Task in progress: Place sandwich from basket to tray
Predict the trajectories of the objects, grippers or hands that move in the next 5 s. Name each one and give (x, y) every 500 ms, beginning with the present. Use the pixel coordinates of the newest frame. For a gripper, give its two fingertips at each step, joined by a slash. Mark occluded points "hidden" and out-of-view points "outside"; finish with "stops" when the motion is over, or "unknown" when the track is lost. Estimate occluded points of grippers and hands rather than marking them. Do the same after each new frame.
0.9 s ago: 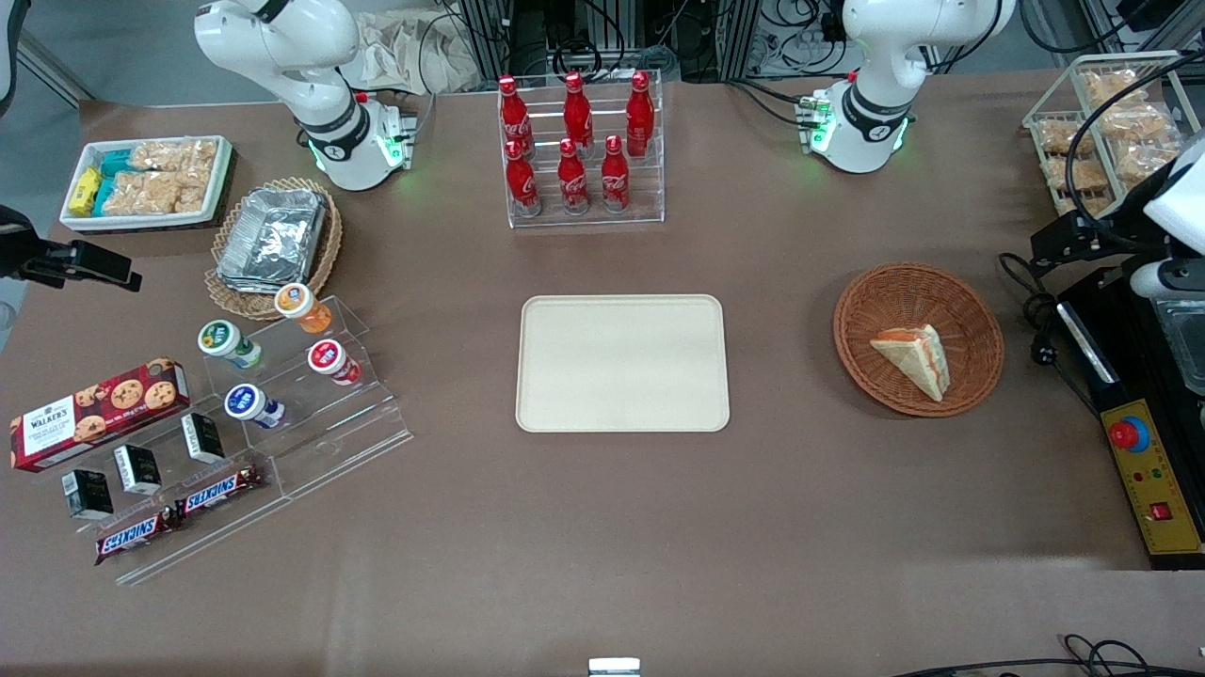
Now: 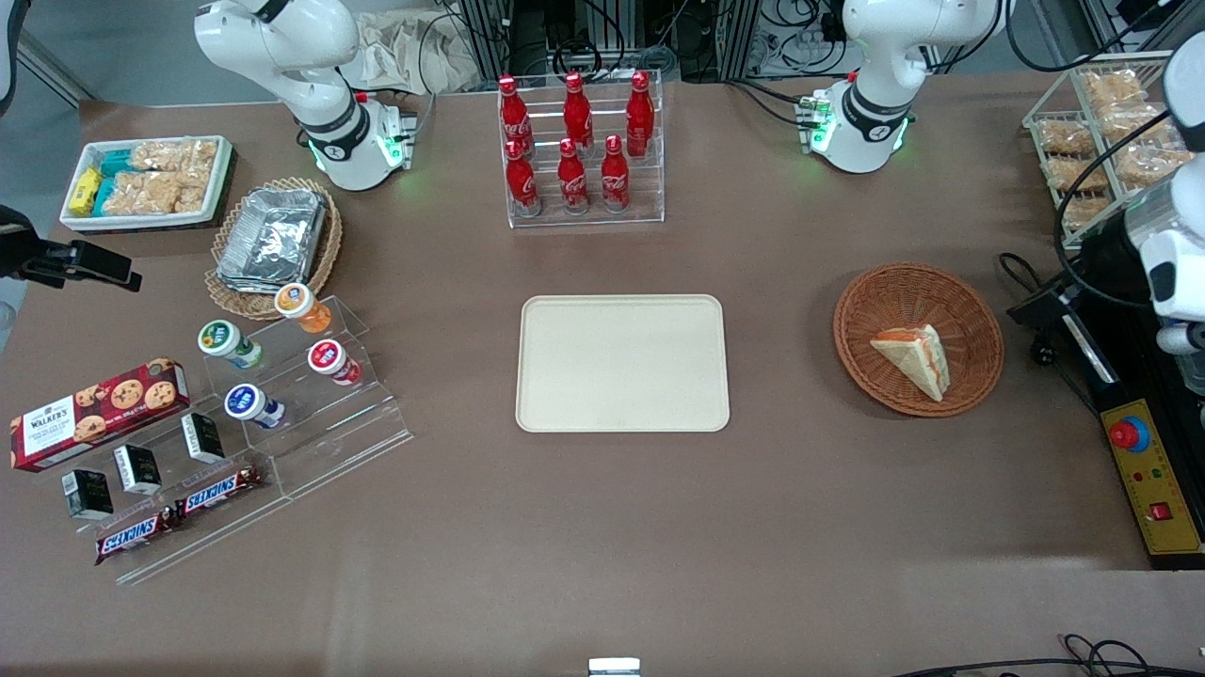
gripper: (1017, 316)/(1067, 274) (972, 326)/(1004, 285) (936, 341)/(960, 301) (916, 351)/(938, 313) (911, 352)/(933, 315) (925, 336)/(947, 298) (976, 293)/(1005, 248) (993, 301)/(1022, 255) (948, 336)/(975, 294) (916, 358)/(940, 318) (907, 357)/(930, 318)

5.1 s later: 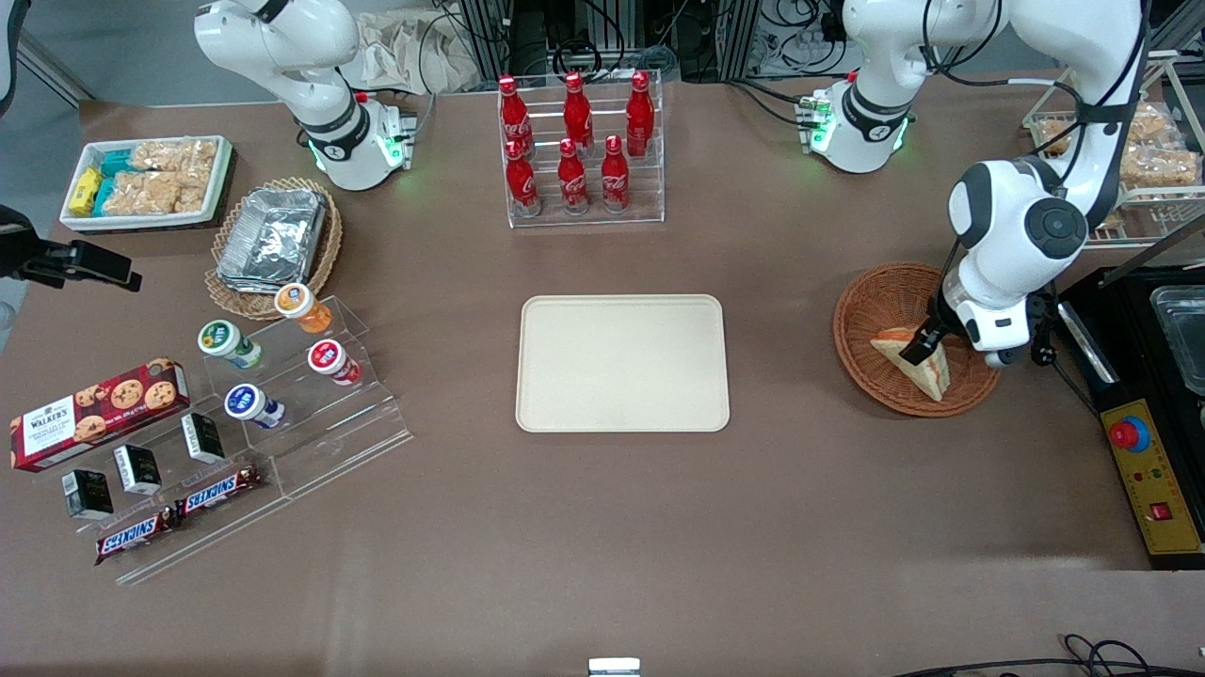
triangular sandwich: (915, 357) (915, 357) (926, 361) (958, 336) (866, 336) (768, 338) (718, 367) (695, 374) stops
gripper: (907, 356)/(930, 318) (906, 358)/(920, 335) (915, 357)/(924, 343) (950, 327)/(959, 318) (876, 297)/(889, 290) (758, 305)/(771, 302) (707, 342)/(718, 340) (687, 352)/(698, 350) (680, 356)/(711, 352) (669, 363)/(720, 355) (704, 351)/(761, 330)

